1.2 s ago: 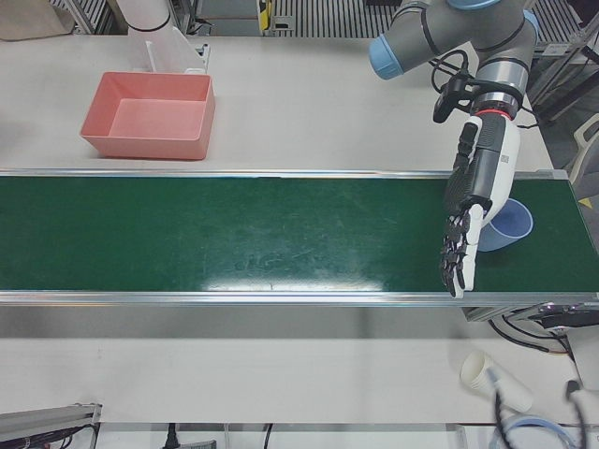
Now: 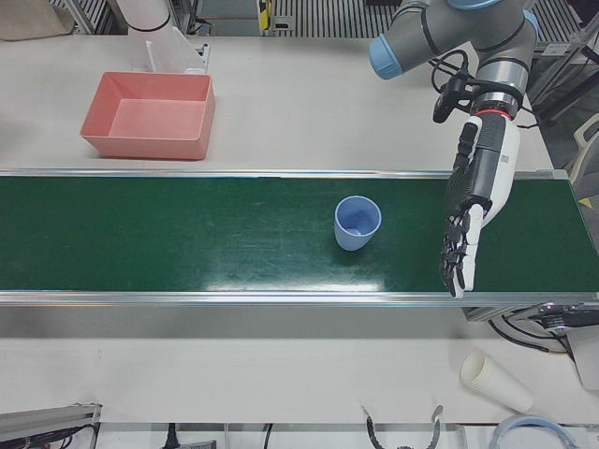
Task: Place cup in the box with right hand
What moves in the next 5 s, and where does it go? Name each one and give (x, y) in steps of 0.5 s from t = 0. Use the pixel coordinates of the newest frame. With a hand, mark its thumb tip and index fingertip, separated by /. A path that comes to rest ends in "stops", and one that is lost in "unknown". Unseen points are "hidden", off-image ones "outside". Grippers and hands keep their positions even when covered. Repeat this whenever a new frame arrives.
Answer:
blue plastic cup: (357, 223) (297, 223) (235, 222) (170, 222) (107, 222) (48, 223) (0, 224) hidden hidden hidden hidden

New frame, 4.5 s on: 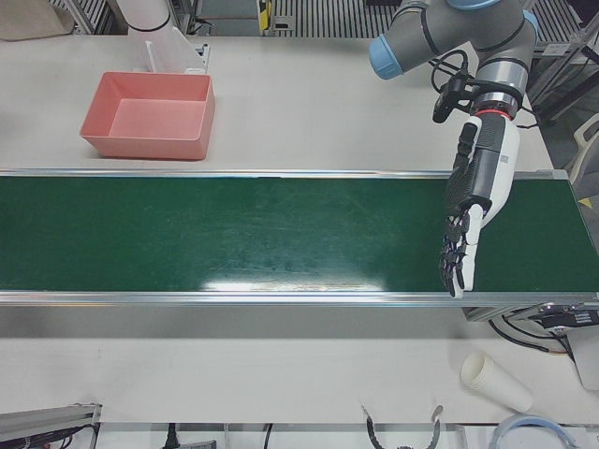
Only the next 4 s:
blue plastic cup: hidden hidden hidden (115, 89) (141, 108) (168, 127) (177, 134) stops
left robot hand: outside outside outside (105, 19)/(110, 80) (73, 19)/(70, 82) (40, 19)/(28, 85) outside outside outside

